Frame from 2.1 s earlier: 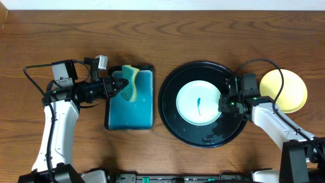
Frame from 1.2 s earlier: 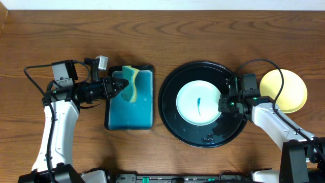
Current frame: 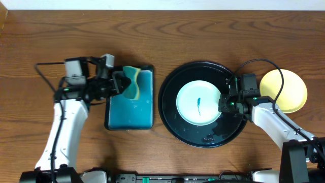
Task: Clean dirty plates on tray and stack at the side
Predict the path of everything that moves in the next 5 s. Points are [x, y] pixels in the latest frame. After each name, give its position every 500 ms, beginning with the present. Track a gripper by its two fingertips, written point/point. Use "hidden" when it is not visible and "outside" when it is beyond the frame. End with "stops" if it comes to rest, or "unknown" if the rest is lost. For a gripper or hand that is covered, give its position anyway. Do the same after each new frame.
green and yellow sponge: [131, 83] [133, 90] [138, 96] [144, 102] [148, 102] [150, 99] [152, 97] [176, 95] [193, 107] [194, 109] [189, 106]
pale mint plate: [199, 103] [199, 103] [199, 103] [199, 103] [198, 103] [195, 104] [193, 104] [189, 106] [189, 106] [189, 105] [187, 104]
robot's left gripper: [129, 82]/[130, 81] [130, 87]/[131, 87] [133, 96]/[135, 95] [144, 100]/[145, 100] [149, 103]/[151, 103] [148, 103]/[150, 103] [149, 92]/[151, 92] [175, 92]/[176, 92] [196, 107]/[197, 107] [194, 107]/[195, 107] [186, 103]/[187, 103]
robot's right gripper: [221, 102]/[221, 102] [221, 102]/[221, 102] [221, 102]/[221, 102] [221, 102]/[221, 102] [221, 102]/[221, 102] [221, 102]/[221, 102] [214, 102]/[214, 102] [211, 102]/[211, 102] stops

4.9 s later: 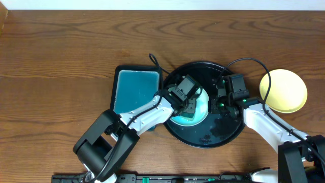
green and yellow sponge: [189, 106] [188, 106] [188, 105] [187, 105] [185, 105] [181, 103] [177, 100] [184, 103] [189, 107] [186, 103] [184, 101]
robot's left gripper: [186, 103]/[187, 103] [184, 104]/[185, 104] [184, 104]/[185, 104] [184, 104]/[185, 104] [184, 104]/[185, 104] [174, 102]/[176, 102] [170, 93]/[171, 93] [184, 103]/[186, 103] [187, 106]/[188, 106] [170, 100]/[171, 100] [187, 101]/[188, 101]

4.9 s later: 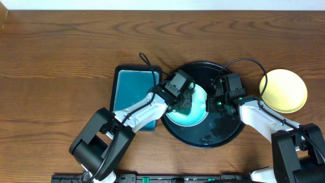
green and yellow sponge: [184, 101] [183, 102] [176, 100] [146, 93] [134, 94] [136, 98] stops
pale mint plate: [186, 104] [186, 104] [186, 104] [186, 104] [186, 104] [186, 104] [186, 104] [186, 104] [190, 97] [198, 93] [207, 90]
robot's left gripper: [185, 100]/[186, 100] [178, 102]/[180, 102] [170, 98]/[171, 98] [141, 88]/[142, 88] [131, 91]/[132, 91] [131, 98]/[140, 97] [126, 92]/[143, 90] [123, 98]/[141, 96] stops
robot's right gripper: [207, 102]/[207, 102] [207, 102]/[207, 102] [207, 102]/[207, 102] [207, 102]/[207, 102] [207, 102]/[207, 102] [207, 102]/[207, 102] [207, 102]/[207, 102] [206, 103]/[206, 103] [208, 98]/[208, 98] [233, 85]/[233, 85] [234, 84]/[234, 84]

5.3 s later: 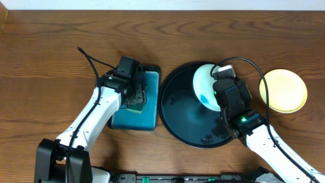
pale mint plate: [213, 88] [213, 91] [218, 79] [223, 77] [224, 77] [224, 78] [230, 81] [256, 81] [284, 87] [287, 91] [283, 90]
robot's right gripper: [234, 80]/[234, 80] [235, 83]/[235, 83] [237, 74]/[237, 74] [241, 73]/[241, 73] [241, 72]/[241, 72] [240, 71]/[240, 71] [249, 82]/[249, 82] [280, 94]/[280, 94] [301, 109]/[301, 109] [296, 92]/[299, 101] [254, 78]/[265, 85]

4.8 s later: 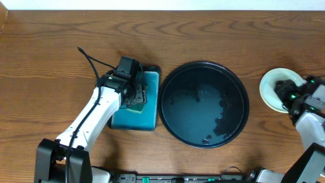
robot's left gripper: [124, 100]/[142, 97] [115, 106]/[134, 102] [110, 116]/[129, 112] [107, 115]/[126, 110] [104, 116]/[123, 111] stops
robot's right gripper: [276, 82]/[281, 89] [229, 90]/[249, 96] [230, 104]/[253, 109] [235, 106]/[261, 108] [237, 107]/[264, 109] [237, 107]/[264, 109] [237, 107]/[264, 109] [245, 101]/[274, 103] [245, 98]/[274, 98] [237, 104]/[264, 104] [237, 104]/[264, 104]

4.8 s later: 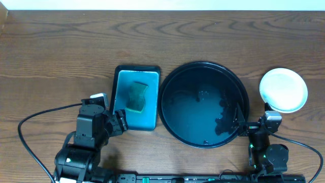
robot's left gripper: [104, 116]/[123, 112] [104, 116]/[123, 112] [104, 116]/[123, 112] [103, 118]/[122, 114] [97, 112]/[116, 107] [90, 101]/[111, 99] [95, 104]/[116, 104] stops

